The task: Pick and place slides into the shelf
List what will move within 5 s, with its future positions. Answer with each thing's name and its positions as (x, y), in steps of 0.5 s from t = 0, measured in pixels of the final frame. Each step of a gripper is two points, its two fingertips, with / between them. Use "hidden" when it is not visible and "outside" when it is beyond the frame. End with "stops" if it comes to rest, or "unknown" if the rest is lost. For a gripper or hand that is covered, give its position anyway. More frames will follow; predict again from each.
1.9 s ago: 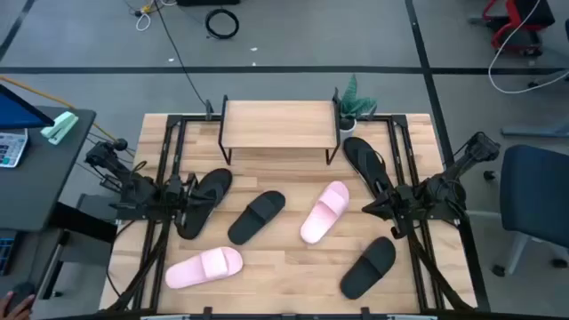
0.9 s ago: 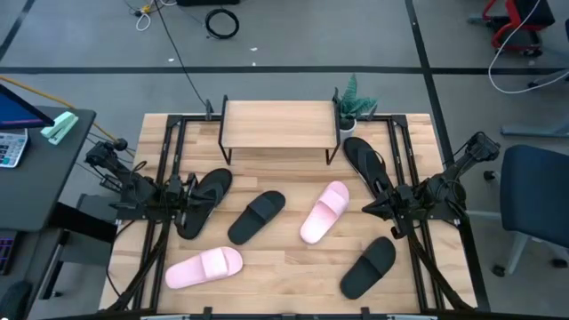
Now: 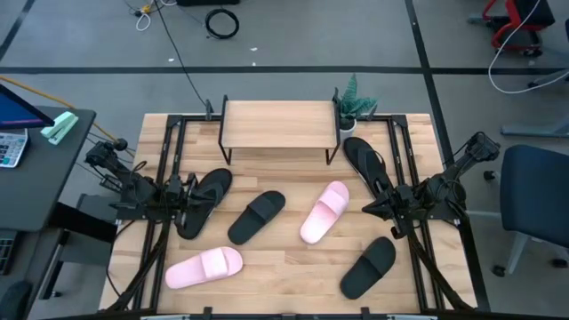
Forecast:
black slide sandal: (257, 217) (257, 217) (257, 217) (257, 217) (257, 217) (257, 217) (257, 217) (257, 217) (259, 214) (264, 214) (261, 186)
robot's left gripper: (215, 201)/(215, 203) (215, 201)/(215, 202) (215, 200)/(214, 202) (214, 198)/(214, 200) (212, 195)/(212, 198) (218, 191)/(217, 202) (249, 210)/(248, 221) (260, 211)/(259, 223) (265, 202)/(264, 212) (267, 200)/(267, 201) (268, 164)/(268, 165)
robot's right gripper: (363, 211)/(362, 210) (363, 211)/(362, 210) (363, 211)/(362, 210) (363, 211)/(362, 210) (363, 210)/(363, 209) (393, 205)/(393, 204) (365, 191)/(365, 186) (342, 198)/(344, 191) (339, 191)/(342, 184) stops

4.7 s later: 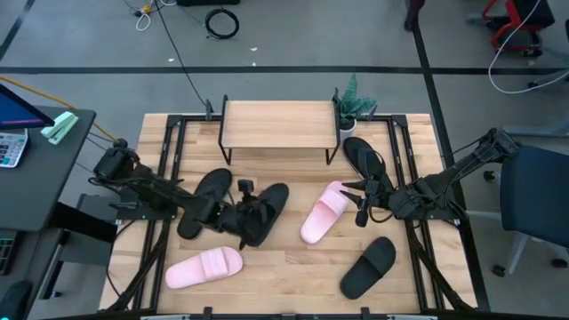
black slide sandal: (266, 214) (257, 167) (250, 136) (246, 129) (242, 121) (240, 122) (256, 116) (277, 135) (285, 178) (283, 215) (284, 223)
robot's left gripper: (268, 197)/(269, 198) (260, 134)/(260, 135) (253, 116)/(253, 116) (242, 102)/(242, 103) (237, 103)/(238, 106) (236, 98)/(238, 108) (253, 94)/(257, 105) (272, 111)/(276, 122) (282, 153)/(284, 164) (274, 194)/(274, 203) (269, 211)/(268, 220)
robot's right gripper: (339, 191)/(341, 184) (339, 191)/(341, 185) (339, 194)/(341, 188) (339, 194)/(341, 188) (339, 195)/(341, 189) (339, 195)/(341, 189) (339, 195)/(341, 189) (339, 195)/(341, 188) (336, 199)/(338, 193) (323, 214)/(325, 207) (318, 247)/(320, 240)

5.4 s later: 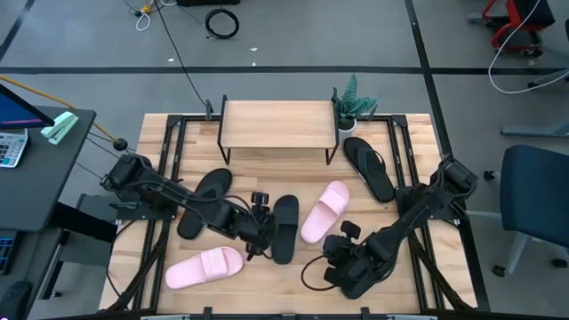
robot's left gripper: (274, 215)/(273, 225) (270, 226)/(270, 234) (270, 223)/(269, 231) (269, 223)/(268, 230) (270, 217)/(270, 224) (271, 213)/(271, 220) (273, 213)/(271, 220) (271, 212)/(270, 219) (265, 205)/(265, 209) (266, 215)/(266, 219) (265, 214)/(265, 218)
robot's right gripper: (323, 252)/(326, 246) (333, 257)/(336, 251) (332, 258)/(334, 252) (331, 259)/(333, 253) (331, 259)/(333, 253) (331, 259)/(333, 253) (333, 268)/(335, 261) (330, 270)/(331, 264) (334, 257)/(334, 252) (362, 234)/(360, 230) (373, 204)/(370, 199)

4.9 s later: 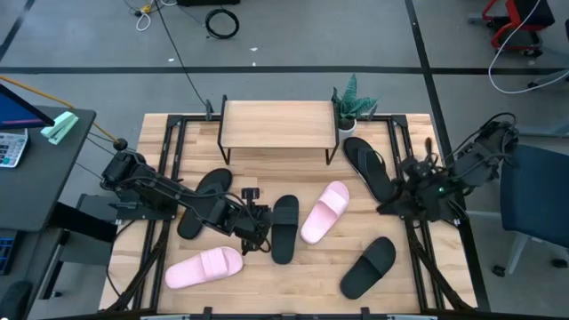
black slide sandal: (284, 229) (284, 229) (284, 229) (284, 226) (284, 223) (281, 213) (266, 178) (252, 142) (241, 122) (237, 117) (236, 117)
robot's left gripper: (265, 215)/(265, 218) (263, 214)/(263, 217) (262, 213)/(262, 217) (272, 232)/(270, 243) (283, 219)/(282, 231) (283, 201)/(284, 209) (272, 194)/(272, 194) (242, 127)/(243, 127) (238, 106)/(239, 107) (233, 102)/(233, 104) (230, 99)/(233, 106)
robot's right gripper: (377, 213)/(375, 210) (337, 197)/(338, 189) (313, 209)/(315, 202) (318, 220)/(319, 212) stops

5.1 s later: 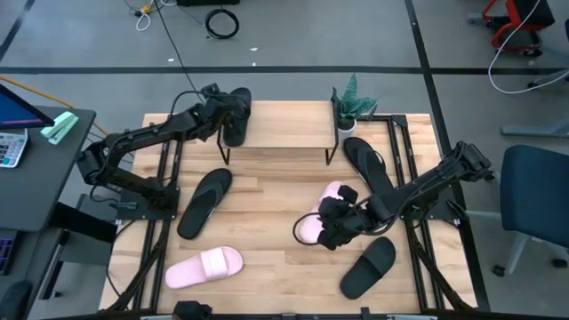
black slide sandal: (368, 268) (368, 268) (368, 268) (368, 268) (368, 268) (368, 268) (369, 264) (371, 257) (373, 249) (362, 247) (316, 231)
robot's left gripper: (229, 98)/(234, 107) (236, 102)/(242, 114) (237, 104)/(244, 116) (244, 112)/(252, 124) (242, 114)/(251, 126) stops
robot's right gripper: (318, 220)/(322, 212) (332, 252)/(336, 245) (357, 286)/(362, 279) (358, 284)/(363, 278) (366, 317)/(372, 312) outside (375, 278)/(379, 275) (378, 268)/(385, 263) (384, 246)/(389, 243) (381, 239)/(382, 238) (325, 220)/(325, 220)

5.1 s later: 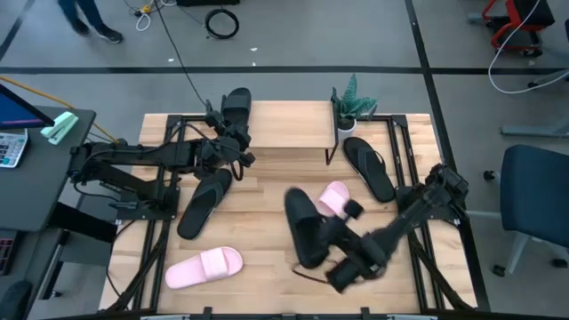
black slide sandal: (305, 228) (283, 160) (275, 118) (268, 112) (268, 115) (266, 117) (263, 119) (261, 120) (262, 119) (259, 124) (260, 124)
robot's left gripper: (242, 118)/(248, 126) (233, 107)/(239, 114) (225, 94)/(232, 101) (220, 88)/(227, 94) (215, 91)/(221, 98) (214, 93)/(220, 99) (211, 98)/(217, 104) (211, 99)/(217, 105) (213, 102)/(219, 108) (210, 111)/(215, 116) (223, 131)/(226, 136)
robot's right gripper: (315, 211)/(315, 210) (289, 143)/(290, 143) (282, 99)/(283, 99) (277, 98)/(278, 97) (273, 100)/(276, 96) (267, 106)/(272, 101) (265, 104)/(270, 100) (264, 109)/(269, 105) (267, 109)/(272, 105) (262, 119)/(266, 114) (271, 139)/(272, 137)

